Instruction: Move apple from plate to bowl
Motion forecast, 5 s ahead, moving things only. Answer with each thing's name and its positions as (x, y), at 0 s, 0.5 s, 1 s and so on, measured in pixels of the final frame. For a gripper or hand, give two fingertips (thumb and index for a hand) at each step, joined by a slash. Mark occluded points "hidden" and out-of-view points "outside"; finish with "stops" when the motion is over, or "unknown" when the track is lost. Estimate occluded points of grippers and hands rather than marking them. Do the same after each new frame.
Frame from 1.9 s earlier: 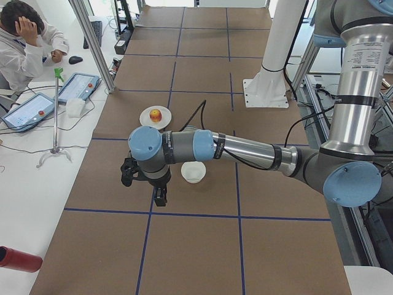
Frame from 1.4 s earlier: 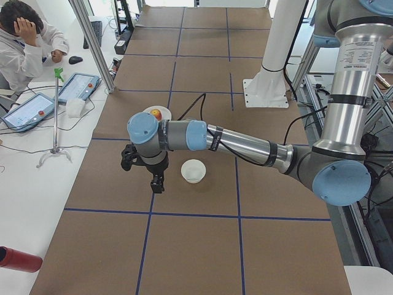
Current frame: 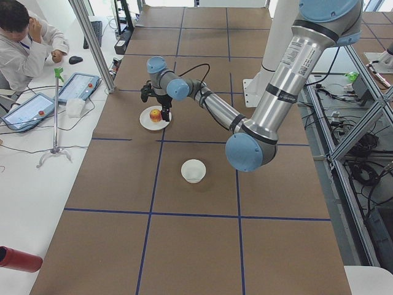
red-yellow apple: (155, 115) (155, 115) (155, 115) (155, 115) (155, 116) (162, 121) (170, 126) (178, 134) (187, 153) (192, 167) (191, 170)
hand on the left: (29, 27)/(29, 18) (34, 27)/(35, 20) (39, 28)/(41, 23) (44, 29)/(47, 26) (60, 53)/(64, 54) stops
robot's left gripper: (167, 121)/(170, 108) (160, 119)/(162, 107) (153, 119)/(155, 107) (154, 121)/(156, 110) (154, 124)/(156, 114) (153, 121)/(155, 113) (159, 122)/(162, 113) (179, 144)/(182, 134) (190, 171)/(193, 160) (189, 174)/(192, 163) (188, 177)/(191, 165)

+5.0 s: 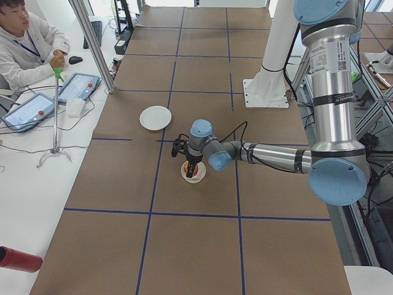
robot's left gripper: (188, 177)/(191, 165) (188, 177)/(192, 162) (188, 173)/(192, 157) (173, 187)/(181, 170) (169, 199)/(177, 179) (167, 203)/(175, 183) (167, 209)/(173, 188) (166, 214)/(172, 193) (162, 210)/(170, 190) (163, 208)/(171, 188) (166, 214)/(173, 193)

